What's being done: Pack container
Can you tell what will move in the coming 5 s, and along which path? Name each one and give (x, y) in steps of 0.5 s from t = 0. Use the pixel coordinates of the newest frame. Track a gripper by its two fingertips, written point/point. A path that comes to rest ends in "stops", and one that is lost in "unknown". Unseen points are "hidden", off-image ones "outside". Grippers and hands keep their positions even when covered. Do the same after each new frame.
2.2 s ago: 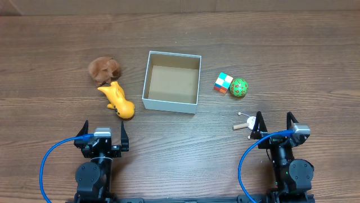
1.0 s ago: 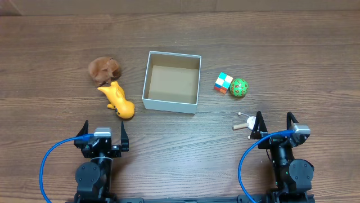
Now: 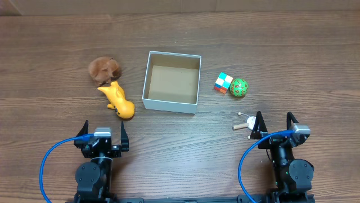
robot's right gripper: (259, 115)/(287, 114) (259, 115)/(287, 114) (258, 115)/(287, 115) (269, 93)/(302, 96) (246, 56)/(277, 50) (228, 77)/(248, 56) (220, 88)/(235, 65) (220, 91)/(235, 70) (218, 92)/(231, 73) (216, 89)/(229, 70) (216, 93)/(227, 76)

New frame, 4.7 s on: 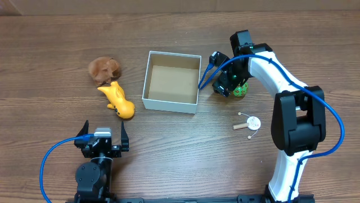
multicoloured puzzle cube: (223, 83) (223, 83) (223, 84) (222, 78) (224, 64) (197, 75) (176, 86) (162, 93) (168, 95) stops
robot's right gripper: (216, 91)/(229, 73) (216, 92)/(227, 77) (218, 90)/(225, 80) (219, 82)/(226, 73) (221, 69)/(229, 59) (194, 81)/(201, 70) (164, 99)/(168, 86) (160, 101)/(165, 85) (174, 97)/(180, 83) (215, 70)/(228, 63) (240, 61)/(265, 61)

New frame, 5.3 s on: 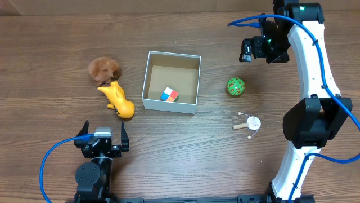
yellow animal toy: (118, 100) (118, 100) (118, 100) (118, 100) (118, 100) (119, 101) (131, 91) (158, 65) (188, 67) (189, 75) (187, 83)
robot's left gripper: (89, 122)/(121, 123) (88, 120)/(120, 121) (68, 113)/(106, 114) (84, 73)/(119, 75) (101, 95)/(126, 83) (113, 101)/(131, 91) (121, 103)/(121, 103) (136, 55)/(136, 55) (192, 62)/(192, 62) (189, 71)/(189, 71) (187, 83)/(188, 83)

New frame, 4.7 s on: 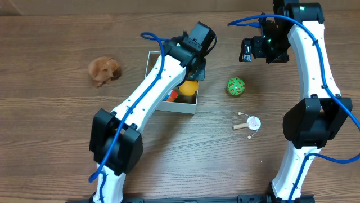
yellow animal toy: (188, 77) (186, 86) stops
brown plush animal: (104, 70) (104, 70) (104, 70) (104, 70) (104, 70) (104, 70) (104, 70) hidden (168, 51) (175, 54) (170, 65)
robot's left gripper: (189, 73)/(189, 73) (187, 85)/(187, 85) (182, 87)/(197, 88) (156, 61)/(181, 61) (92, 54)/(123, 53) (88, 51)/(114, 63) (101, 64)/(118, 77) (100, 67)/(101, 67) (137, 41)/(137, 41) (179, 51)/(179, 51) (178, 70)/(178, 70)

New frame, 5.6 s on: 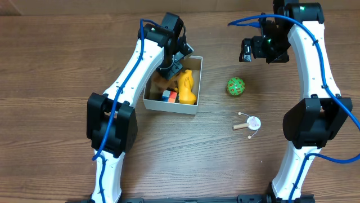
green patterned ball: (236, 86) (236, 86) (236, 86) (236, 86) (236, 86) (236, 86) (236, 86) (236, 86) (238, 86) (236, 61) hidden
robot's left gripper: (168, 73)/(168, 73) (159, 73)/(169, 83) (161, 54)/(178, 67) (179, 60)/(193, 67) (111, 32)/(138, 27) (99, 42)/(127, 36) stops
robot's right gripper: (240, 60)/(266, 60) (240, 60)/(266, 60) (240, 60)/(266, 60) (240, 60)/(266, 60) (240, 60)/(266, 60) (240, 52)/(265, 52) (239, 70)/(264, 74) (222, 80)/(246, 80) (230, 85)/(247, 84) (239, 65)/(242, 65) (190, 58)/(193, 57)

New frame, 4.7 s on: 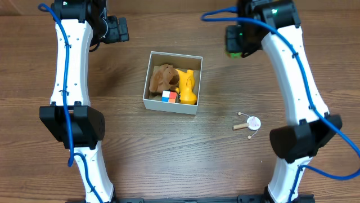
green patterned ball: (235, 48) hidden hidden (186, 66) stops
robot's right gripper: (229, 47)/(232, 47) (184, 65)/(188, 64) (182, 62)/(186, 61) (178, 67)/(194, 61) (178, 69)/(197, 61) (226, 77)/(245, 77) (251, 84)/(272, 88) (238, 102)/(262, 117) (239, 106)/(254, 124) (241, 111)/(250, 130) (241, 120)/(248, 135)

